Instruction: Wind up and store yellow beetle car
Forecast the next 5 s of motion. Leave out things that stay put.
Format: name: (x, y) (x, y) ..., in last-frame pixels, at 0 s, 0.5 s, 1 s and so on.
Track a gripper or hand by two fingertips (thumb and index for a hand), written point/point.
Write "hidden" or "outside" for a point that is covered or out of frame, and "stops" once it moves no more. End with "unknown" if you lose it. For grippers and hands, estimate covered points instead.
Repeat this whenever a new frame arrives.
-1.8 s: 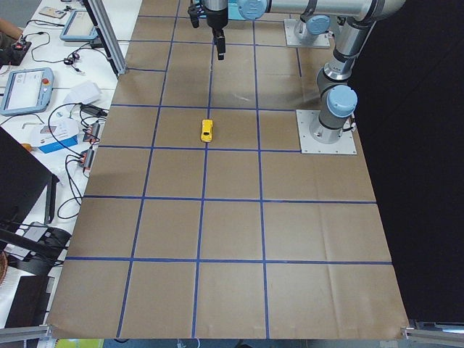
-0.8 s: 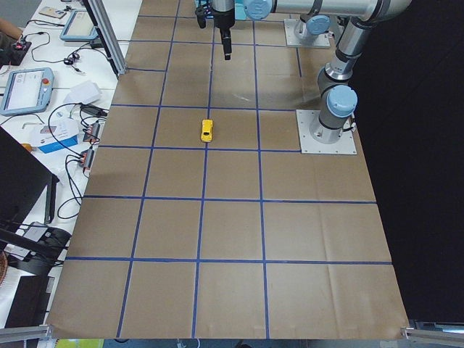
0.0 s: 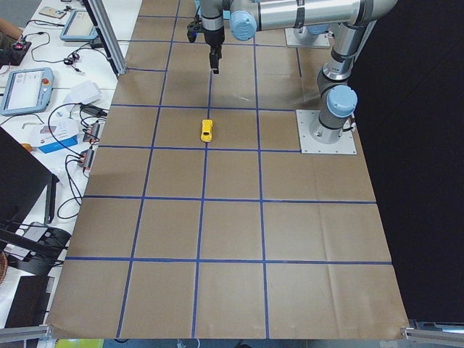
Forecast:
yellow toy beetle car: (207, 130) (207, 130) (207, 130) (207, 130) (207, 130) (207, 130) (206, 130) (205, 128) (204, 127) (203, 116) (202, 106)
operator's hand: (19, 39)/(23, 38) (19, 39)/(23, 38) (19, 39)/(23, 38) outside outside outside outside outside (7, 46)/(12, 43) stops
robot's left gripper: (217, 73)/(220, 59) (209, 82)/(219, 69) (202, 91)/(215, 80) (195, 106)/(211, 97) (193, 116)/(212, 113) (192, 122)/(211, 122) (196, 128)/(214, 128) (200, 129)/(212, 129) (201, 125)/(209, 125) (201, 110)/(210, 111) (200, 101)/(208, 101)

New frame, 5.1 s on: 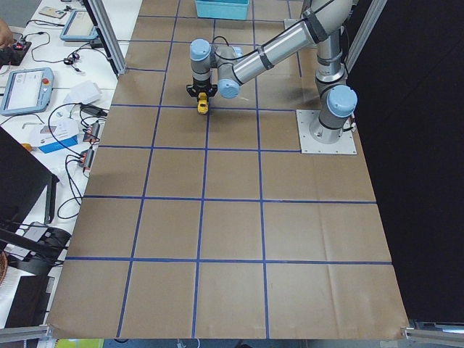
yellow toy beetle car: (202, 103) (203, 101) (204, 100) (204, 103) (204, 105) (206, 106) (206, 108) (205, 110) (205, 111) stops
robot's left gripper: (200, 101)/(208, 100) (199, 97)/(208, 96) (200, 97)/(208, 96) (200, 101)/(209, 100) (201, 103)/(209, 103) (202, 104)/(210, 103) (203, 106)/(211, 105) (202, 107)/(211, 106) (202, 110)/(210, 109) stops

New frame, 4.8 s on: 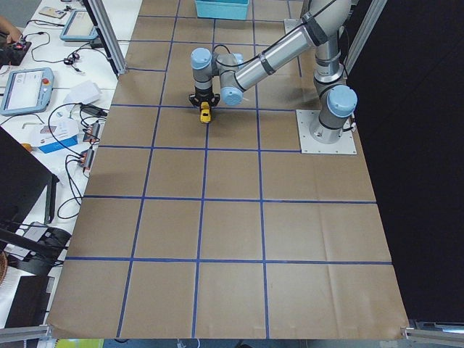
yellow toy beetle car: (205, 112) (205, 118) (204, 119) (204, 121) (204, 122) (204, 124) (204, 125) (204, 126) stops
robot's left gripper: (202, 110)/(211, 110) (201, 116)/(210, 116) (201, 118)/(209, 117) (200, 119)/(209, 119) (200, 121)/(209, 120) (200, 121)/(209, 121) (200, 121)/(209, 121) (200, 124)/(209, 124) stops

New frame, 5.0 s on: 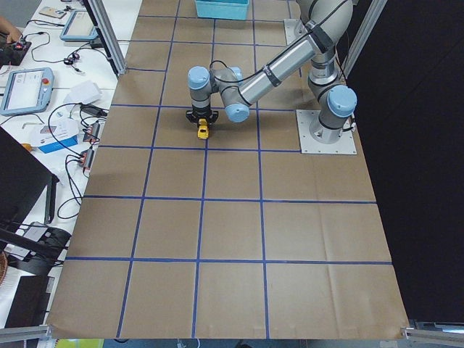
yellow toy beetle car: (203, 128) (203, 131) (203, 134) hidden hidden hidden (208, 69) (208, 59) (208, 43) (209, 27) hidden
robot's left gripper: (200, 126)/(209, 126) (200, 130)/(208, 130) (199, 132)/(208, 132) (199, 133)/(208, 133) (193, 132)/(212, 131) (192, 130)/(211, 129) (190, 119)/(209, 115) (193, 85)/(211, 78) (200, 64)/(214, 54) (211, 60)/(217, 46) (217, 63)/(217, 49)

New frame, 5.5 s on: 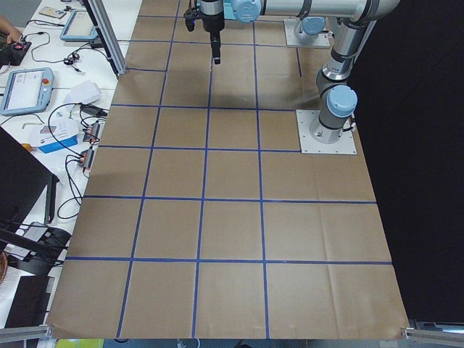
robot's right gripper: outside outside (217, 14)/(202, 11) (218, 20)/(205, 20) (215, 20)/(203, 20) (213, 22)/(206, 22) (205, 14)/(199, 13) outside outside outside outside

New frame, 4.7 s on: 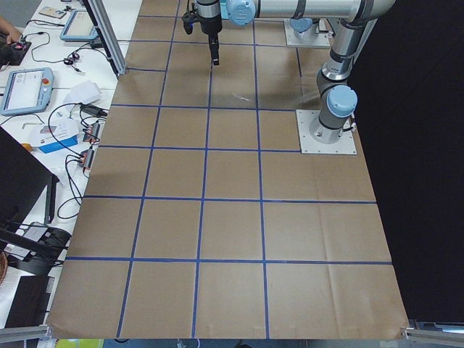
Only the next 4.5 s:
robot's right gripper: outside outside outside (229, 4)/outside outside outside outside outside stops

